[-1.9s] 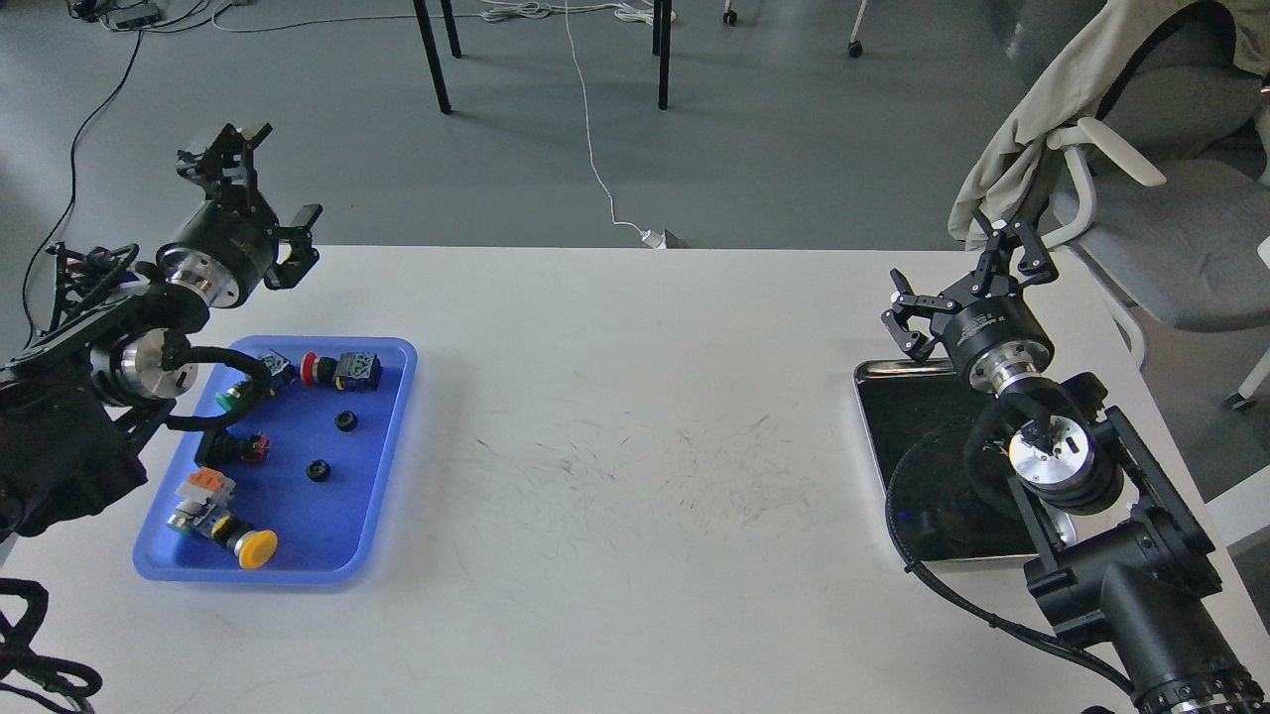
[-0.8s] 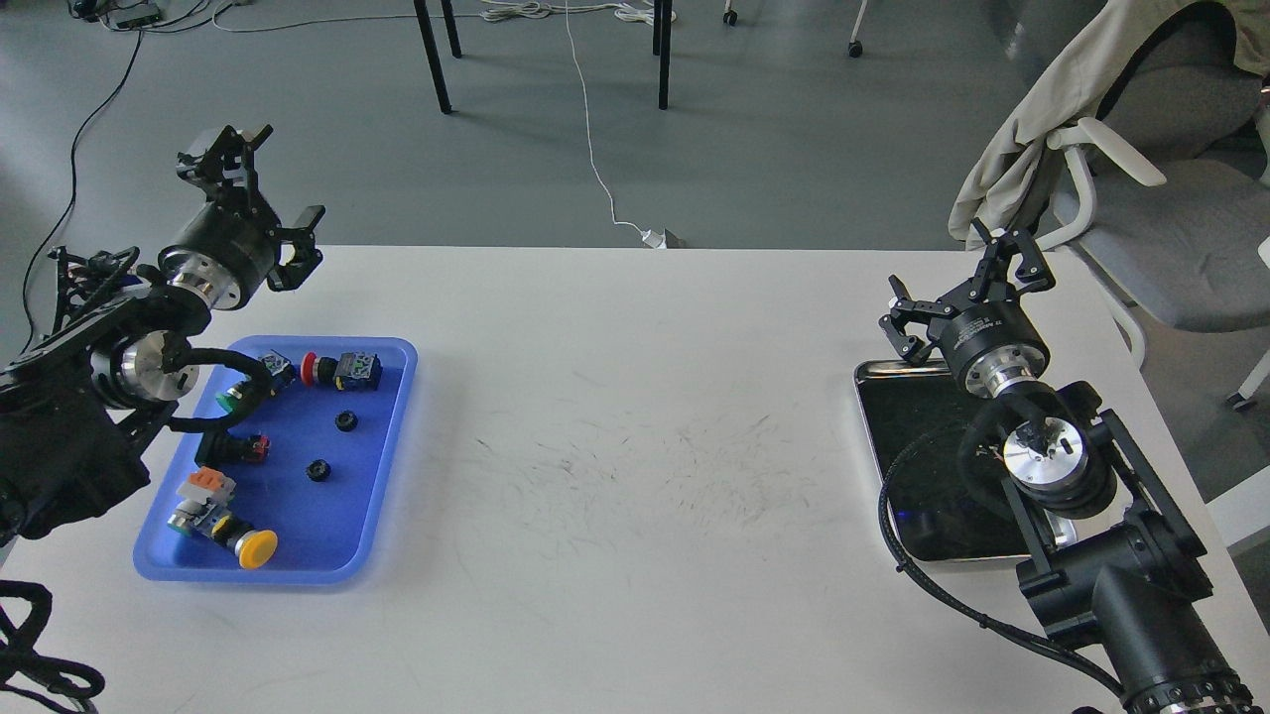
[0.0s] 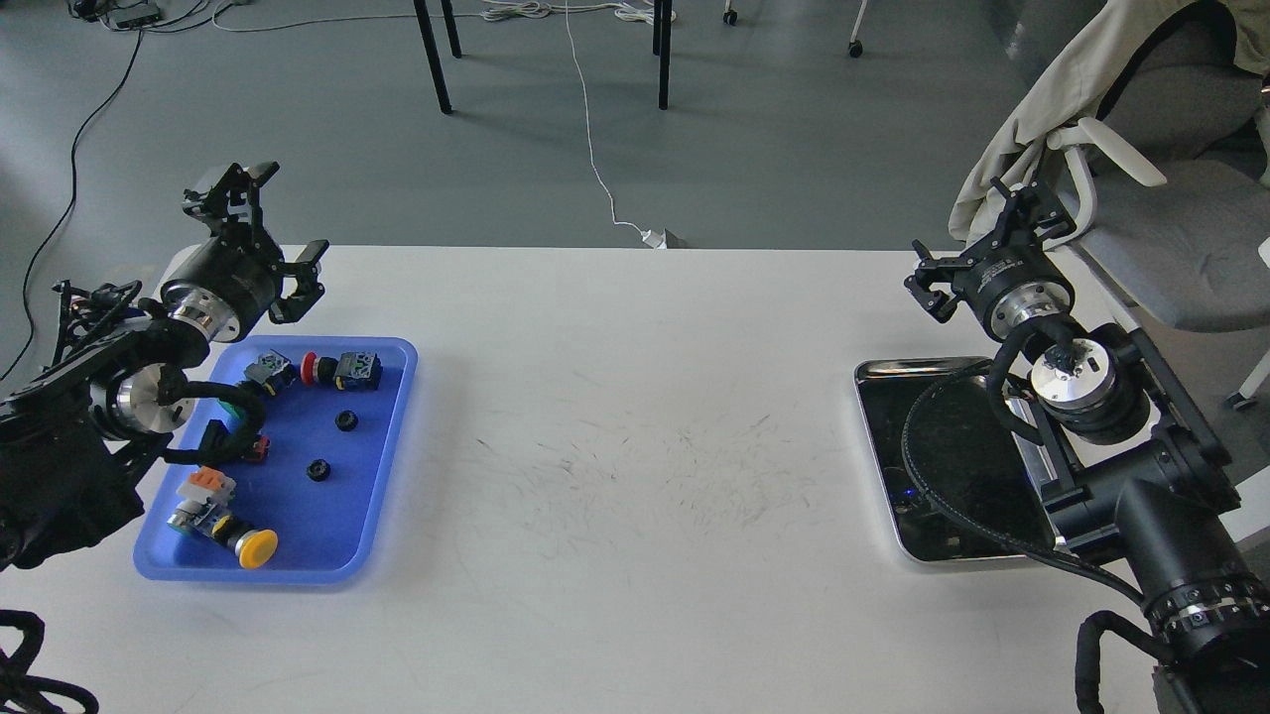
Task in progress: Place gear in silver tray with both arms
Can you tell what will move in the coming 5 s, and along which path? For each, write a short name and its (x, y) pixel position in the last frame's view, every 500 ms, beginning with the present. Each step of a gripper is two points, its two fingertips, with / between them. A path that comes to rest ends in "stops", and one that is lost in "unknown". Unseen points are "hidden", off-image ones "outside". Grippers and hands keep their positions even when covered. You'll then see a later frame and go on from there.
robot's left gripper: (265, 172)/(315, 242) (247, 172)/(298, 242) (241, 171)/(293, 242) (222, 172)/(275, 242) (222, 184)/(274, 254) (218, 183)/(272, 253) (218, 182)/(272, 252) (206, 170)/(250, 246) (202, 182)/(215, 264) (282, 253)/(244, 289) (316, 280)/(261, 299)
robot's right gripper: (996, 181)/(924, 237) (996, 176)/(929, 235) (1004, 189)/(937, 247) (990, 187)/(923, 247) (990, 193)/(925, 252) (1001, 167)/(928, 225) (977, 145)/(903, 205) (980, 155)/(907, 215) (974, 166)/(903, 226) (991, 172)/(919, 232) (996, 176)/(924, 236)

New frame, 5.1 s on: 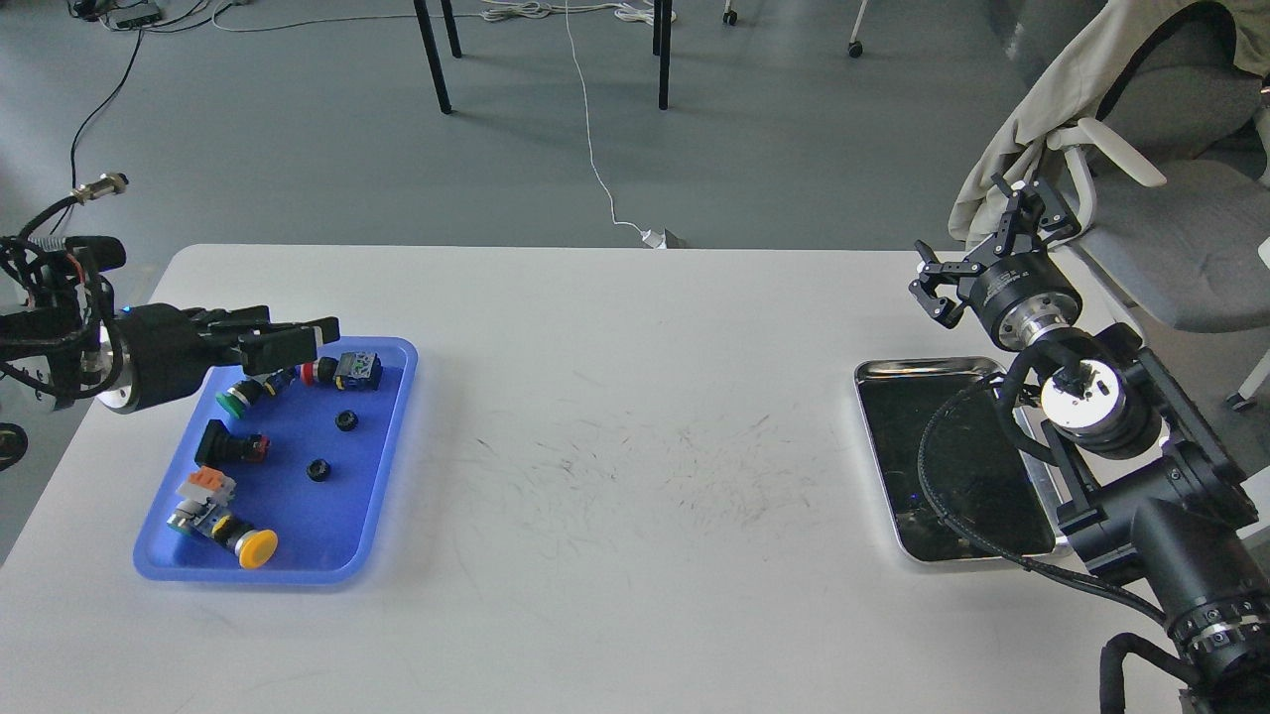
small black gear: (347, 420) (347, 420) hidden (347, 420) hidden hidden (347, 420) (347, 420) (347, 420) (346, 391) (352, 353)
robot's left gripper: (329, 312)/(268, 313) (395, 370)/(339, 342) (394, 415)/(347, 385) (387, 427)/(347, 396) (388, 421)/(350, 389) (363, 426)/(329, 395) (367, 424)/(333, 393) (378, 428)/(353, 405) (365, 429)/(346, 412) (359, 416)/(351, 407) (362, 347)/(355, 340)
robot's right gripper: (995, 177)/(924, 237) (997, 182)/(926, 242) (1002, 185)/(932, 245) (1012, 181)/(940, 242) (1018, 183)/(946, 245) (1017, 183)/(945, 245) (1017, 186)/(945, 248) (1016, 191)/(945, 253) stops

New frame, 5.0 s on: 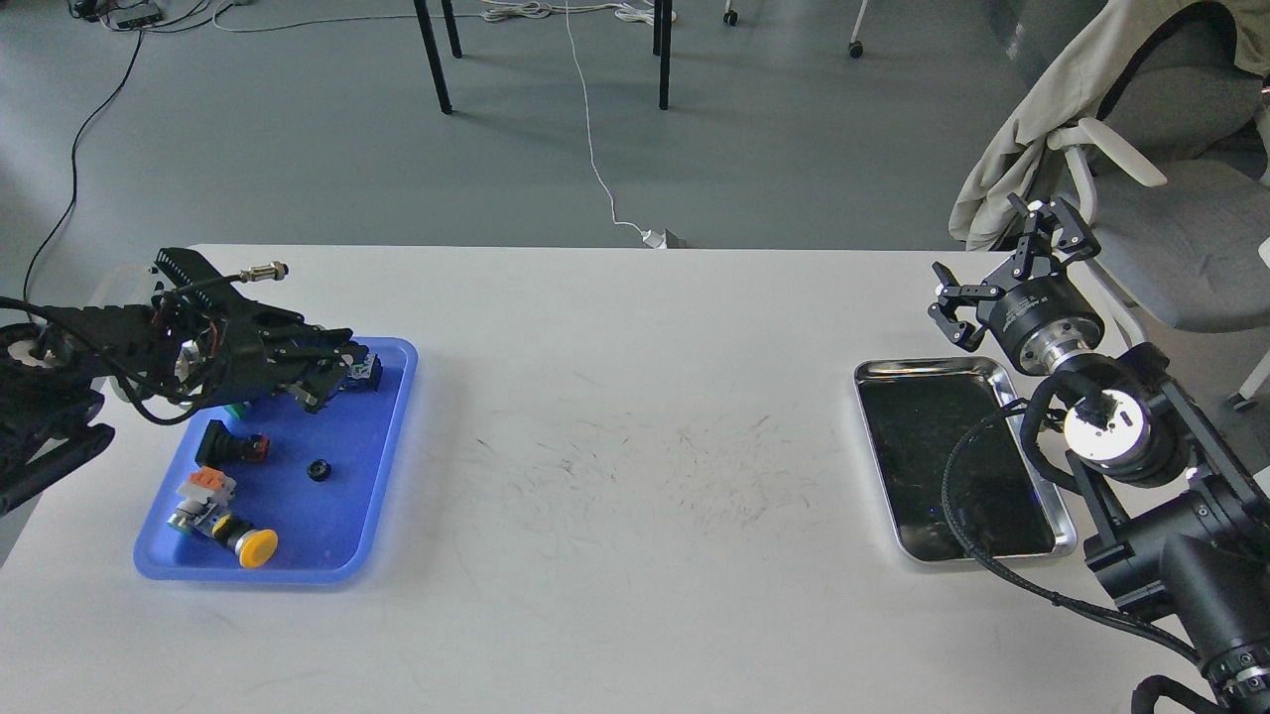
small black gear: (345, 355) (508, 317) (690, 406) (747, 457) (711, 449) (733, 457) (739, 479) (743, 487) (746, 498) stops
robot's left gripper: (360, 353)/(353, 345) (524, 321)/(519, 312) (715, 419)/(711, 408) (760, 459)/(756, 447) (724, 456)/(720, 445) (749, 467)/(745, 455) (753, 487)/(748, 474) (760, 502)/(749, 471) (776, 489)/(759, 454) (771, 318)/(728, 286) (576, 90)/(530, 110)
robot's right gripper: (1012, 196)/(942, 258) (1014, 196)/(944, 258) (1024, 203)/(954, 265) (1029, 204)/(959, 265) (1030, 207)/(960, 268) (1029, 210)/(960, 271) (1030, 210)/(961, 271) (1027, 211)/(958, 272) (1025, 215)/(958, 277) (1029, 243)/(987, 316) (1027, 216)/(1014, 296)

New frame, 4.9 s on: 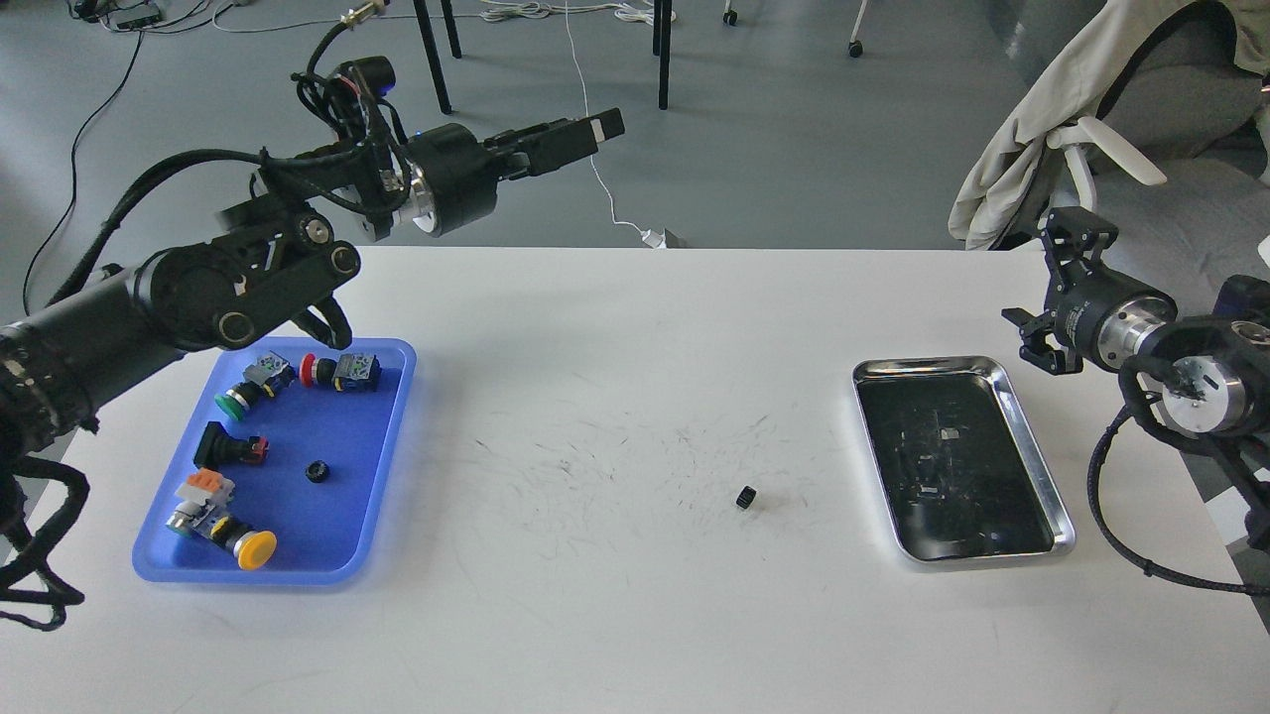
robot's left gripper: (608, 112)/(560, 126) outside/(287, 63) (164, 43)/(209, 126) (149, 113)/(207, 191) (171, 122)/(231, 200) (175, 148)/(234, 223) (168, 174)/(226, 248) (143, 182)/(201, 254) (146, 184)/(207, 254) (182, 190)/(240, 259) (199, 187)/(256, 256)
robot's right gripper: (1026, 222)/(1009, 302) (975, 142)/(989, 221) (889, 193)/(937, 245) (823, 256)/(885, 278) (790, 319)/(858, 308) (759, 334)/(826, 318) (774, 322)/(842, 304) (795, 300)/(865, 284) (772, 363)/(835, 333) (793, 413)/(843, 362) (759, 506)/(790, 442)

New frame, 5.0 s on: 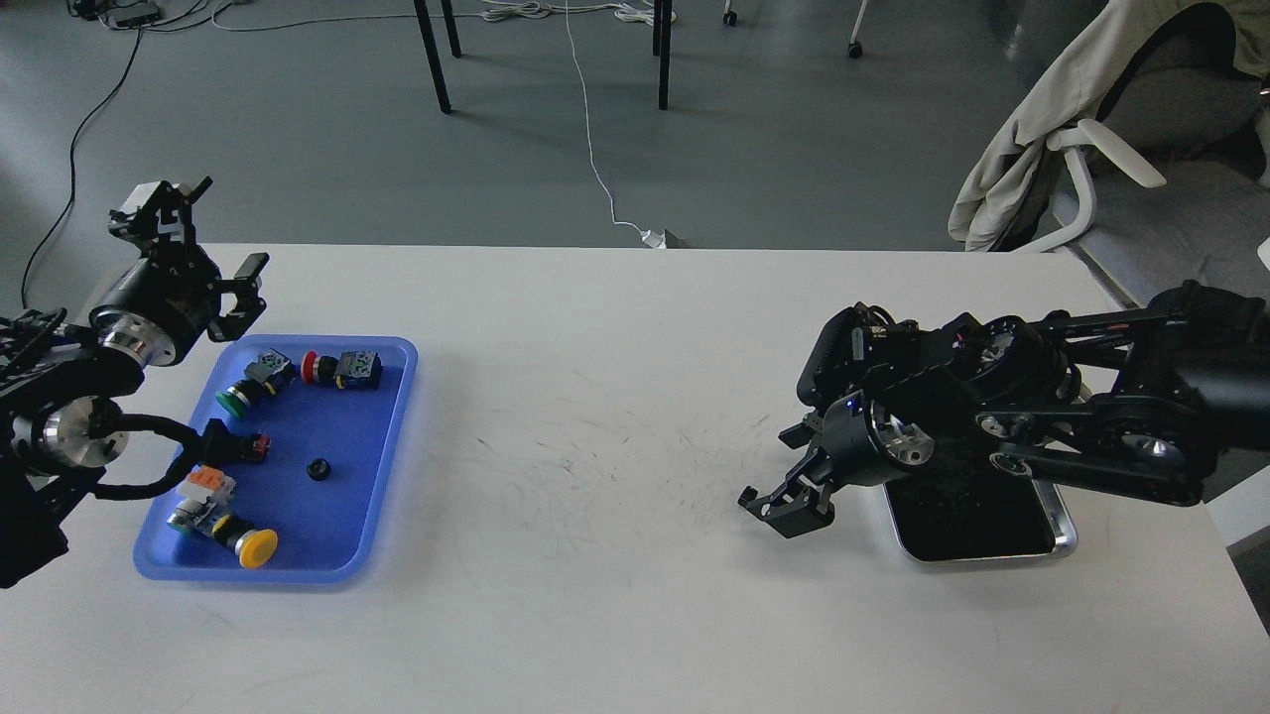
small black gear: (746, 498) (746, 498) (746, 498) (746, 498) (746, 498) (746, 498) (746, 498) (748, 498) (752, 502) (828, 417) (941, 396)
robot's left gripper: (198, 186)/(256, 255) (192, 185)/(251, 254) (181, 185)/(242, 254) (179, 188)/(239, 256) (181, 194)/(241, 262) (179, 194)/(239, 262) (173, 194)/(233, 262) (167, 199)/(227, 266) (166, 203)/(227, 270) (170, 212)/(229, 278) (173, 223)/(232, 289)
robot's right gripper: (759, 508)/(789, 443) (743, 524)/(769, 466) (729, 532)/(749, 486) (732, 528)/(752, 481) (741, 521)/(759, 481) (745, 518)/(760, 483) (744, 521)/(755, 495) (745, 519)/(750, 504) (751, 517)/(751, 516) (815, 434)/(816, 433) (955, 401)/(956, 401)

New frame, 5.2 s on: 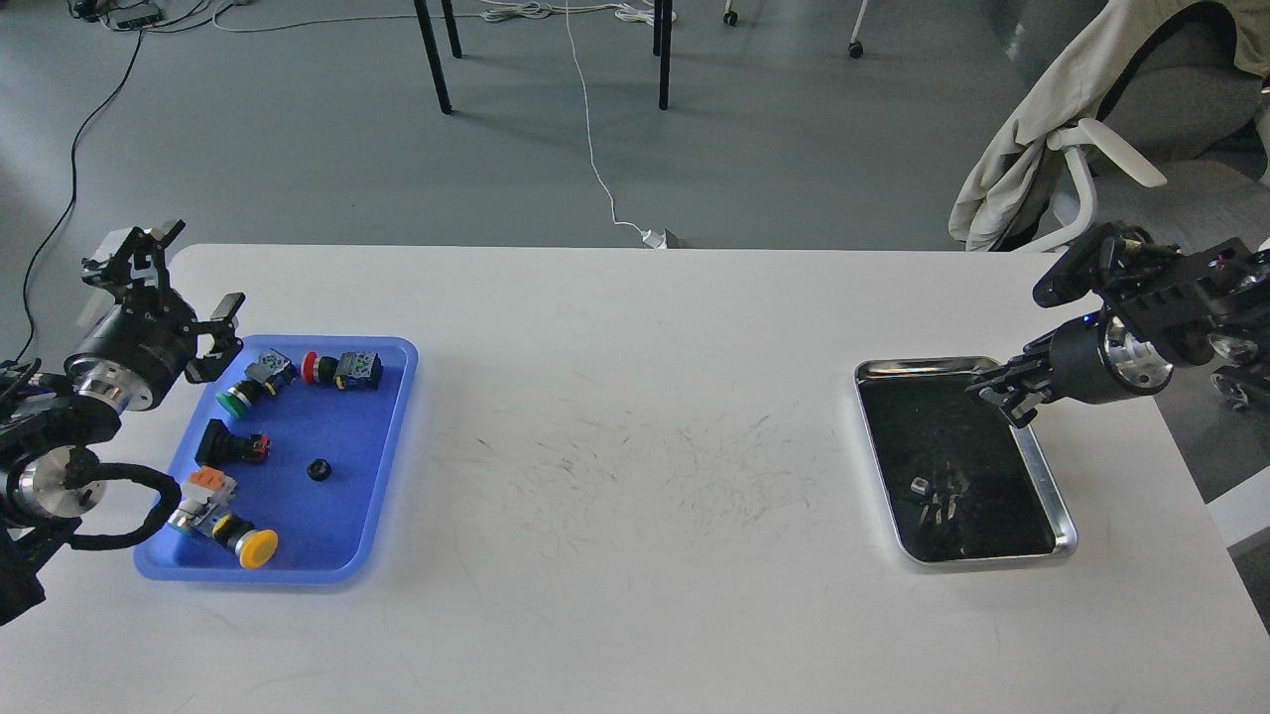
small black gear: (982, 389) (975, 400) (957, 410) (954, 413) (962, 430) stops
robot's left gripper: (170, 230)/(231, 295) (159, 230)/(221, 295) (158, 230)/(220, 295) (157, 230)/(219, 295) (155, 232)/(215, 298) (145, 202)/(193, 278) (228, 221)/(230, 293) (269, 267)/(260, 330) (290, 288)/(260, 324) (346, 382)/(300, 381) (343, 443)/(291, 407)
robot's right gripper: (982, 392)/(982, 392) (962, 404)/(963, 403) (946, 413)/(956, 402) (933, 414)/(953, 392) (896, 380)/(930, 350) (865, 318)/(904, 303) (876, 247)/(913, 251) (904, 177)/(930, 201) (907, 165)/(932, 190) (927, 143)/(950, 172) (934, 137)/(956, 167)

